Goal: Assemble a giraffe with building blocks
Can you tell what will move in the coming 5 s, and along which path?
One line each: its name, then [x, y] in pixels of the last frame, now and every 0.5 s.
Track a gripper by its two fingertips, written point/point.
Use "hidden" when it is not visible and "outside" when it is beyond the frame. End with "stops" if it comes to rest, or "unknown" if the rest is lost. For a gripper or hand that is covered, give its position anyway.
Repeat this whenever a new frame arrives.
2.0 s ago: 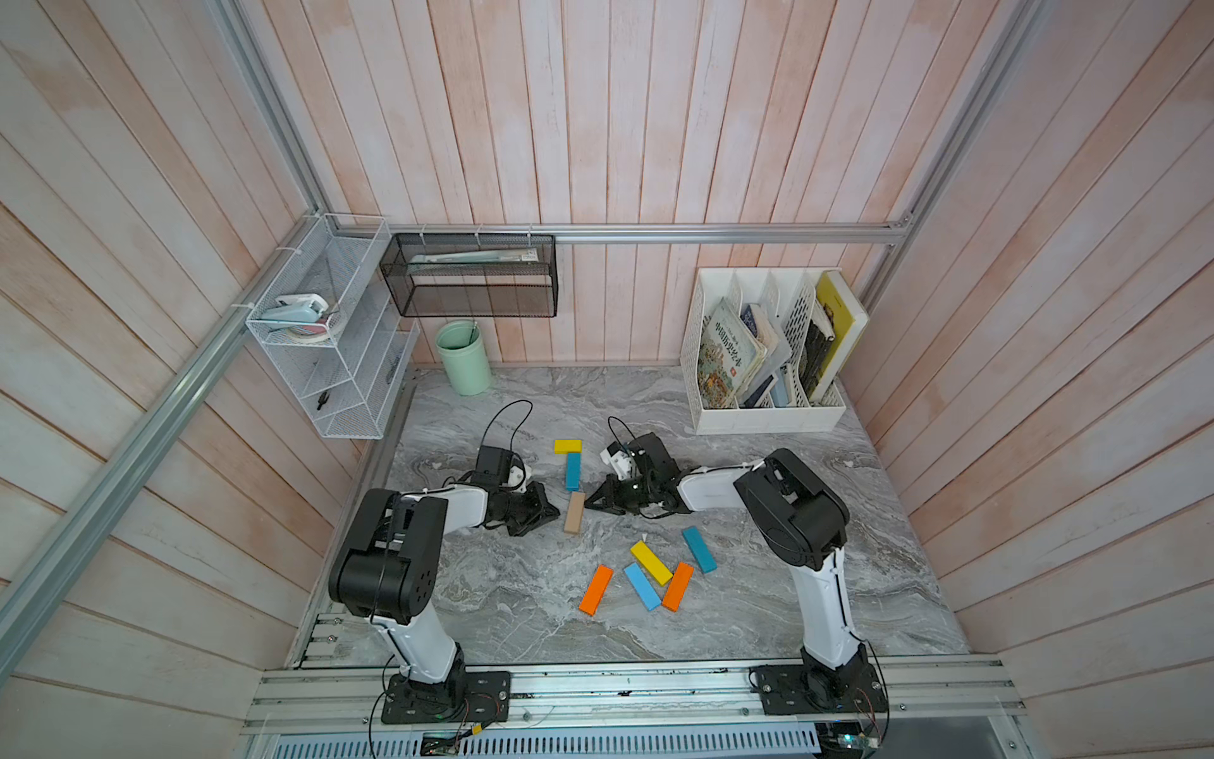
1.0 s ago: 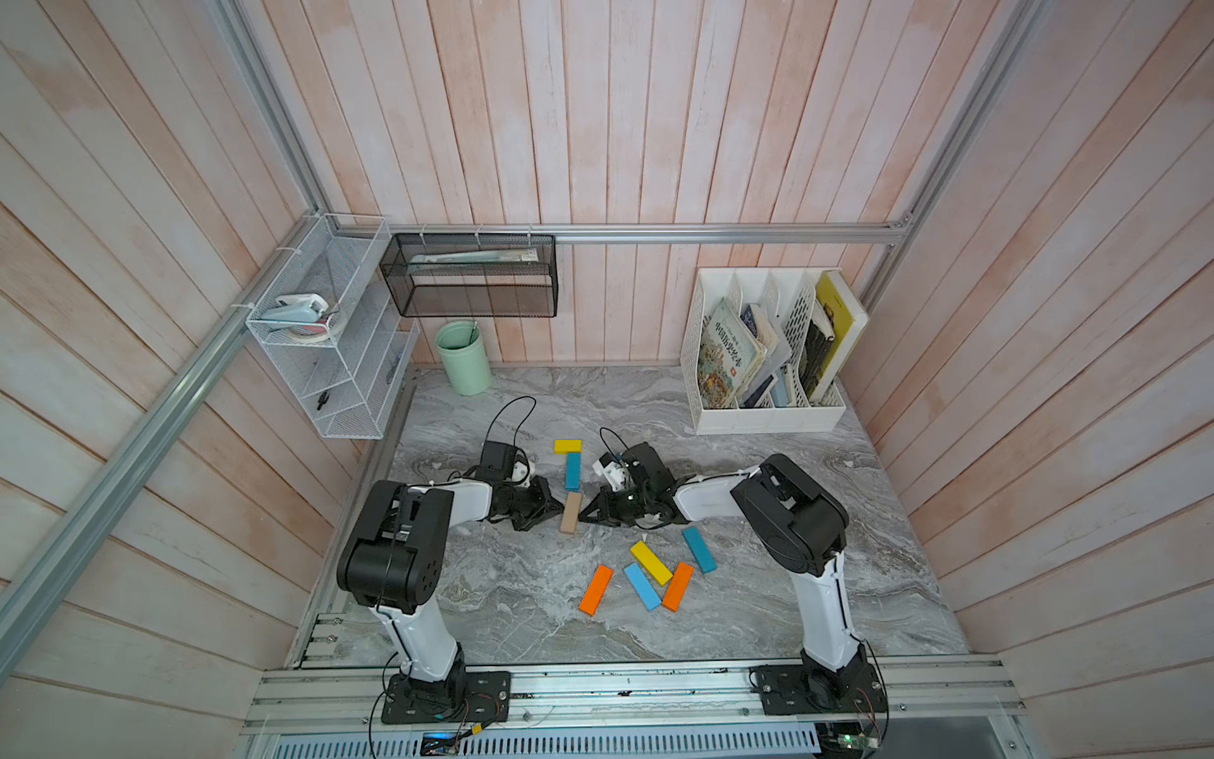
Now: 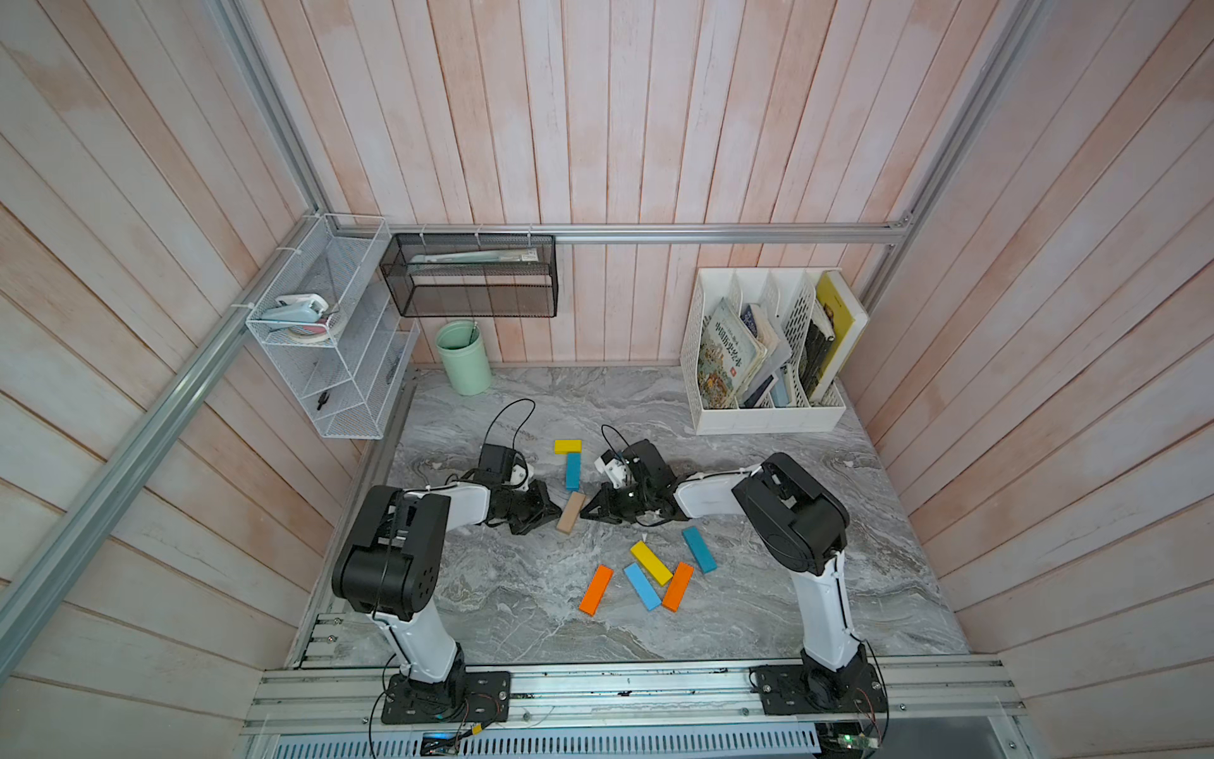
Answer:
robot's left gripper: [561, 513]/[561, 513] [561, 513]/[561, 513] [561, 509]/[562, 508] [561, 507]/[562, 507] [552, 534]/[553, 534] [567, 585]/[567, 585] [581, 591]/[582, 591] [583, 584]/[584, 583] stops
robot's right gripper: [580, 515]/[581, 515] [578, 511]/[578, 511] [579, 514]/[579, 514] [579, 514]/[579, 514] [603, 520]/[603, 520] [618, 577]/[618, 577] [611, 602]/[611, 602] [598, 599]/[598, 599] [596, 598]/[596, 598] [602, 589]/[602, 589] [596, 582]/[596, 582]

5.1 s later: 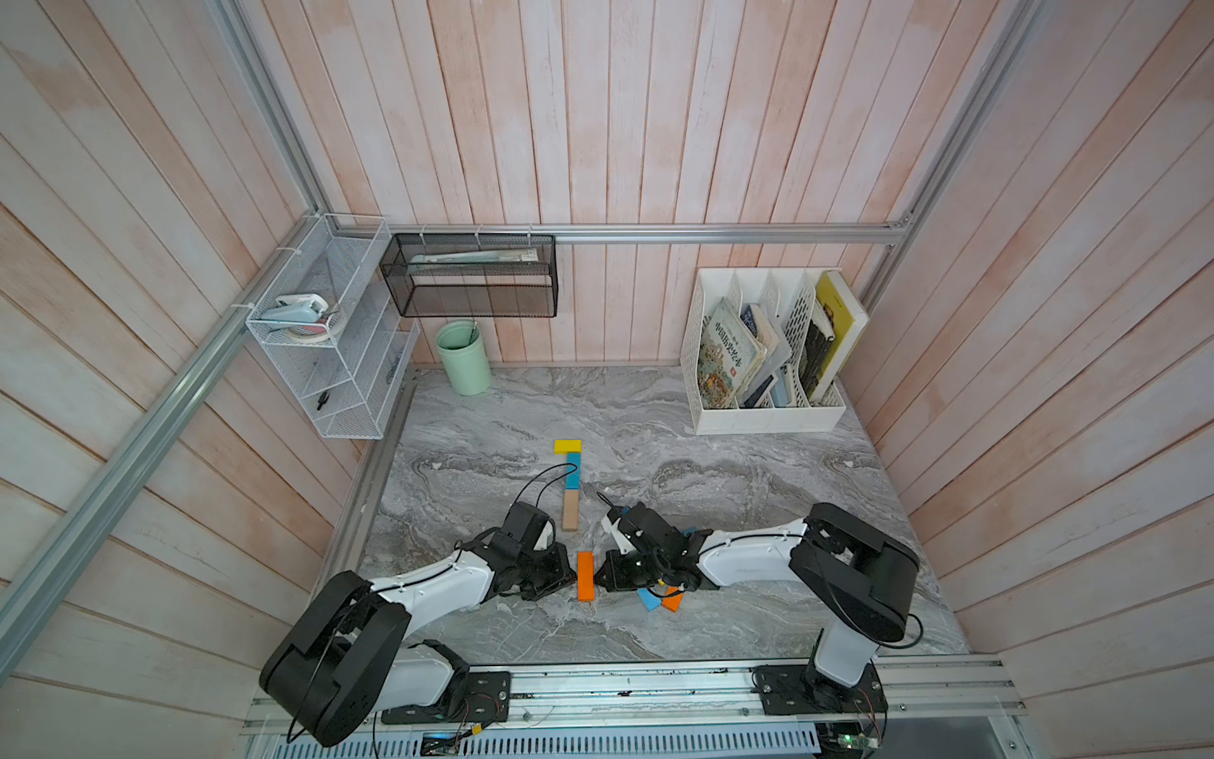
orange block: [586, 577] [577, 569] [572, 564] [571, 560] stops
robot's left gripper: [575, 579]/[576, 578] [566, 572]/[567, 572] [563, 563]/[564, 563] [561, 560]/[562, 559] [561, 559]/[561, 559] [560, 562]/[561, 562] [558, 562]/[559, 561] [559, 559]/[559, 558] [559, 557]/[560, 557] stops
robot's right gripper: [595, 581]/[595, 581] [585, 574]/[585, 574] [581, 567]/[581, 567] [579, 565]/[579, 565] [579, 565]/[580, 565] [579, 565]/[579, 565] [577, 563]/[578, 563] [577, 560]/[578, 560] [578, 559]/[578, 559] stops

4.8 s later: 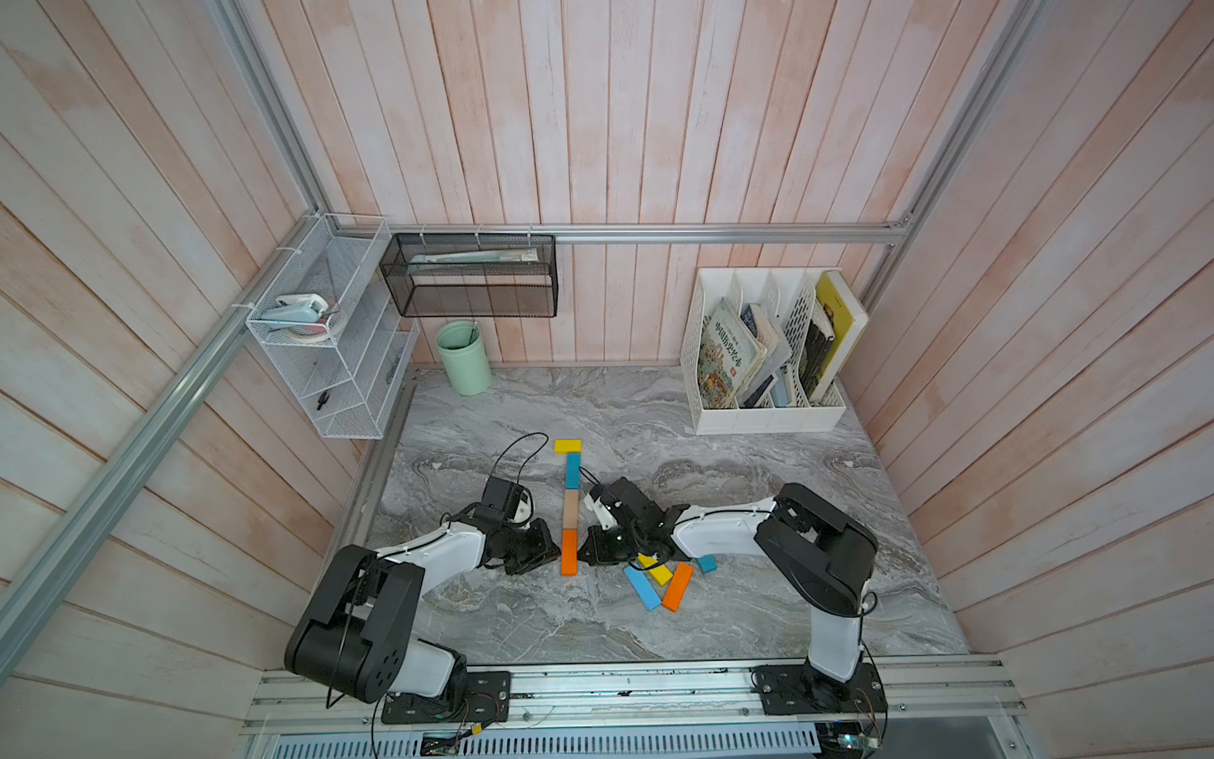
robot's right gripper: [578, 557]/[578, 557] [604, 534]/[605, 534] [609, 548]/[609, 548] [589, 541]/[589, 541] [584, 538]/[584, 538] [581, 537]/[582, 537] [580, 535]/[580, 535] [582, 534]/[582, 534] [626, 514]/[639, 510] [653, 572]/[676, 559] [653, 573]/[674, 561]

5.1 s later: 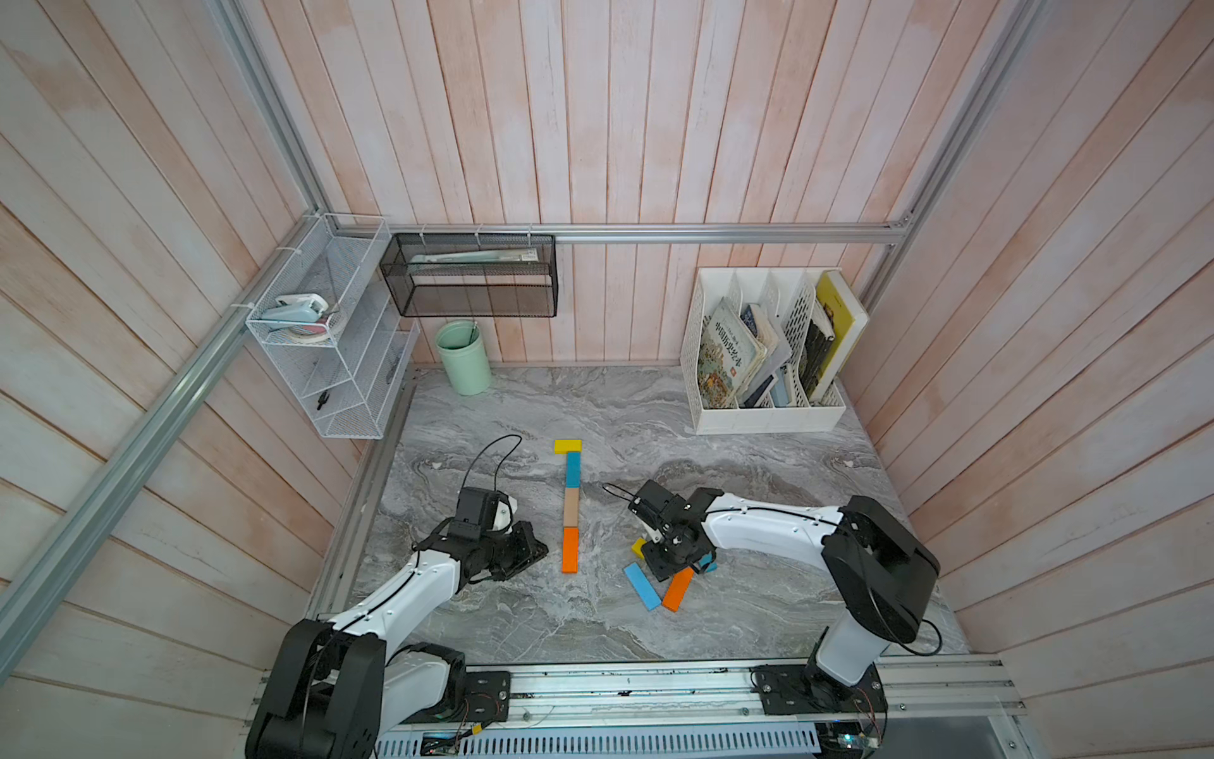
long yellow block: [651, 560] [647, 556] [635, 581] [632, 565] [634, 555] [626, 559] [618, 558] [614, 561] stops
light blue block: [641, 586] [641, 586] [628, 602] stops
robot's left gripper: [546, 551]/[547, 551] [547, 552]/[547, 552] [547, 550]/[548, 550] [537, 532]/[538, 532] stops
robot's right gripper: [653, 571]/[671, 560] [647, 572]/[658, 565] [638, 598]/[648, 587] [636, 567]/[641, 553] [645, 568]/[645, 552] [632, 567]/[632, 553] [625, 570]/[624, 557] [619, 575]/[618, 562] [616, 588]/[614, 542] [627, 512]/[649, 483] [620, 549]/[650, 525]

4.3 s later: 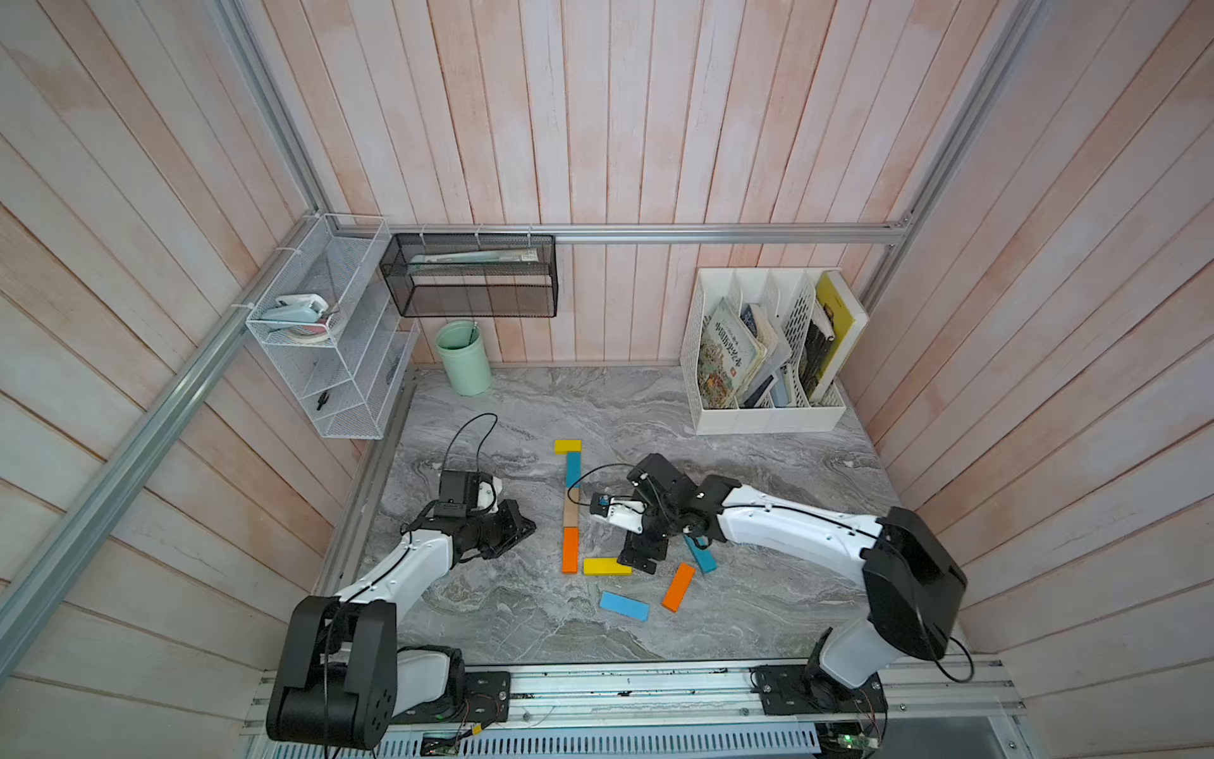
robot's right gripper: [619, 560]/[629, 514] [637, 521]/[648, 513] [638, 528]/[666, 509] [633, 546]/[634, 546] [632, 566]/[633, 566] [629, 572]/[629, 572] [635, 566]/[638, 565] [649, 543]/[691, 527] [677, 525]/[711, 529] [680, 515]/[728, 513] [668, 559]/[694, 568]

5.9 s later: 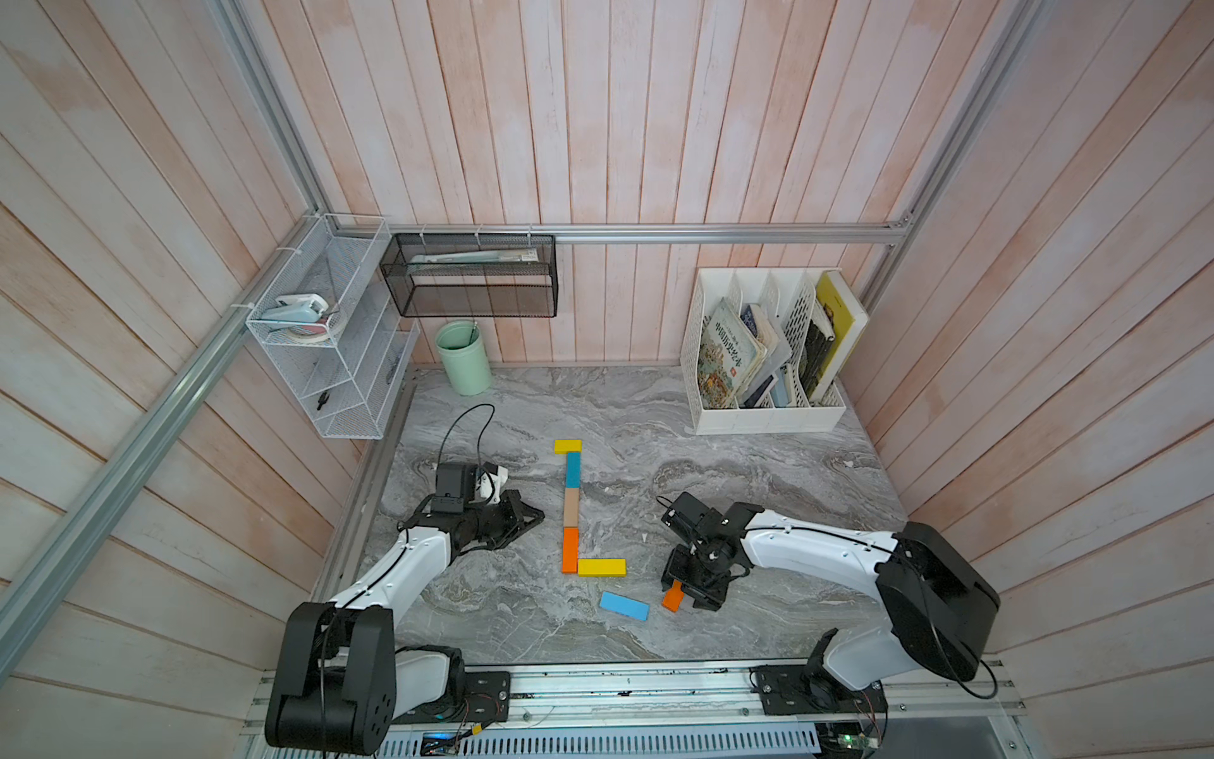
orange block: [677, 586] [679, 570] [676, 530] [669, 528] [660, 571] [662, 562] [651, 565] stops
robot's right gripper: [665, 589]/[694, 604] [672, 578]/[684, 582] [671, 531]/[683, 526] [674, 540]/[678, 527] [666, 582]/[665, 569] [668, 569]/[667, 556] [658, 572]/[657, 559] [654, 574]/[653, 561] [653, 575]/[652, 562] [657, 592]/[653, 552] [655, 559]/[667, 514]

